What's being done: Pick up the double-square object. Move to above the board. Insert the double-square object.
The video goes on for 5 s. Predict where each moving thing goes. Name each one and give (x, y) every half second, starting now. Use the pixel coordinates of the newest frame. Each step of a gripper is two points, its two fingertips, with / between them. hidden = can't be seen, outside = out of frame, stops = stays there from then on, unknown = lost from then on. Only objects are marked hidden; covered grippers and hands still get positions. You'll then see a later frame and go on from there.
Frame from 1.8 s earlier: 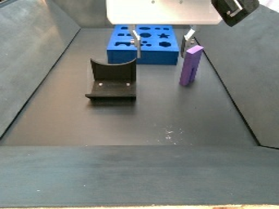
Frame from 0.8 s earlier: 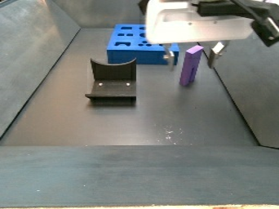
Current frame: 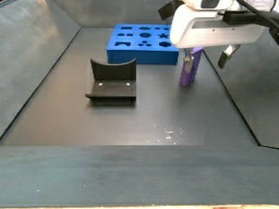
purple double-square block: (191, 66) (191, 66) (191, 66) (191, 66) (194, 64) (194, 64) (193, 63) (192, 56) (191, 40) (192, 22) (194, 3)
gripper: (190, 70)/(218, 67) (194, 69)/(218, 63) (192, 69)/(212, 61) (188, 66)/(205, 57) (193, 62)/(200, 58) (193, 62)/(200, 58) (191, 62)/(199, 57) (190, 54)/(198, 49) (189, 36)/(198, 31) (190, 15)/(200, 11) outside

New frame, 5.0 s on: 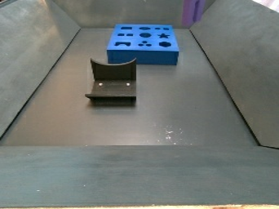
purple double-square block: (194, 3) hidden hidden hidden hidden hidden hidden (130, 1) (129, 6) (126, 14) (125, 19)
gripper: outside outside outside outside outside outside outside outside outside (119, 10)/(130, 11) (120, 14)/(131, 15)

